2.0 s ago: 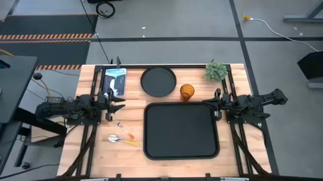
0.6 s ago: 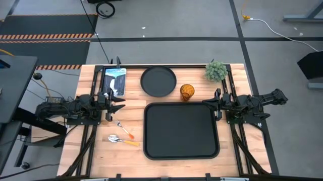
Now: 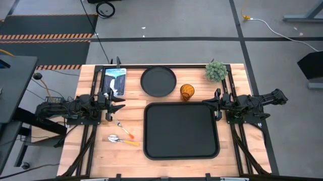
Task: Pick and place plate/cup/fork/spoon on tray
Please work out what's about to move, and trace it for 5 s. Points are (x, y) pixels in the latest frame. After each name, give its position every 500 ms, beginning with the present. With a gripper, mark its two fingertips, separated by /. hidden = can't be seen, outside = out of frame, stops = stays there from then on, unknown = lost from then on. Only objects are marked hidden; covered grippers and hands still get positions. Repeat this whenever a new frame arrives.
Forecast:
amber plastic cup: (187, 93) (187, 93) (187, 93) (187, 93) (187, 93) (187, 93) (187, 93) (188, 92) (190, 91) (195, 95) (204, 105)
robot's right gripper: (203, 102)/(203, 101) (204, 99)/(204, 99) (208, 86)/(208, 86) (197, 90)/(197, 90) (192, 90)/(194, 87) (188, 87)/(191, 83) (188, 89)/(190, 85) (189, 89)/(190, 87) (191, 85)/(191, 85) (198, 92)/(198, 92) (208, 101)/(208, 101)

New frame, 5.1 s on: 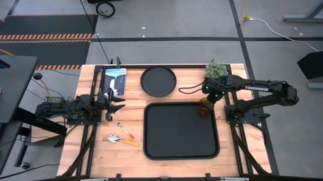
round black plate: (158, 81) (158, 81) (158, 81) (158, 81) (158, 81) (158, 81) (158, 81) (168, 78) (167, 87) (177, 107) (187, 127)
robot's right gripper: (208, 102)/(208, 101) (206, 101)/(208, 99) (196, 89)/(198, 86) (177, 90)/(178, 87) (168, 96)/(167, 93) (166, 96)/(165, 93) (168, 95)/(167, 93) (172, 95)/(172, 94) (173, 106)/(173, 106) (187, 137)/(187, 137) (196, 152)/(196, 152)

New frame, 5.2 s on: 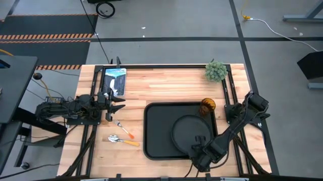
orange-handled fork: (124, 130) (124, 130) (124, 130) (124, 130) (124, 130) (124, 130) (124, 130) (124, 130) (124, 130) (125, 130) (133, 130)
robot's left gripper: (125, 100)/(125, 105) (125, 100)/(125, 105) (125, 100)/(125, 105) (125, 100)/(125, 105) (125, 99)/(124, 102) (129, 114)/(129, 117) (126, 123)/(126, 127) (124, 128)/(123, 132) (124, 127)/(122, 131) (122, 131)/(122, 131) (132, 128)/(132, 128)
robot's right gripper: (197, 156)/(197, 155) (195, 158)/(195, 154) (174, 139)/(174, 135) (173, 102)/(175, 99) (182, 86)/(183, 85) (190, 81)/(190, 81) (190, 82)/(190, 82) (191, 82)/(191, 82) (190, 82)/(190, 82) (190, 83)/(190, 83) (192, 81)/(192, 81)

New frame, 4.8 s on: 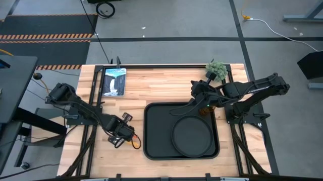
orange-handled fork: (127, 129) (143, 132) (159, 134) hidden (163, 136) stops
robot's left gripper: (125, 129)/(125, 130) (149, 128)/(149, 128) (164, 132)/(163, 133) (163, 135)/(162, 135) (164, 134)/(161, 135) (146, 129)/(143, 132) (122, 136)/(121, 138) (122, 140)/(121, 143) (124, 140)/(123, 146) (127, 143)/(126, 146) (122, 138)/(121, 139)

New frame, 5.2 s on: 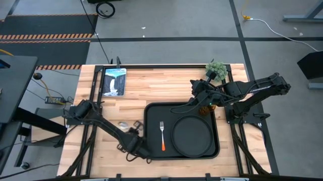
yellow-handled spoon: (131, 135) (146, 137) (153, 138) (155, 139) stops
robot's left gripper: (131, 132)/(130, 133) (155, 136)/(153, 137) (156, 138)/(155, 138) (157, 138)/(153, 139) (157, 139)/(153, 140) (164, 142)/(161, 144) (167, 128)/(164, 132) (165, 125)/(163, 128) (164, 125)/(162, 128) (163, 124)/(161, 127) (157, 124)/(156, 127)

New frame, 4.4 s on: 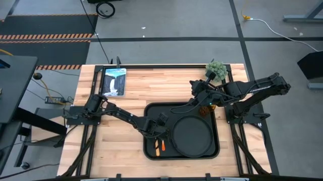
robot's left gripper: (162, 124)/(160, 127) (161, 124)/(159, 127) (139, 116)/(139, 119) (128, 109)/(128, 113) (123, 103)/(124, 107) (118, 97)/(119, 100) (122, 102)/(122, 106) (123, 98)/(124, 99) (125, 95)/(125, 95) (125, 96)/(125, 96) (126, 99)/(126, 99)
robot's right gripper: (190, 82)/(190, 82) (190, 82)/(190, 82) (193, 88)/(194, 88) (195, 103)/(195, 102) (195, 109)/(195, 109) (202, 103)/(202, 103) (208, 99)/(208, 99) (208, 101)/(208, 100) (204, 98)/(204, 98) (202, 99)/(202, 99) (201, 101)/(201, 101)

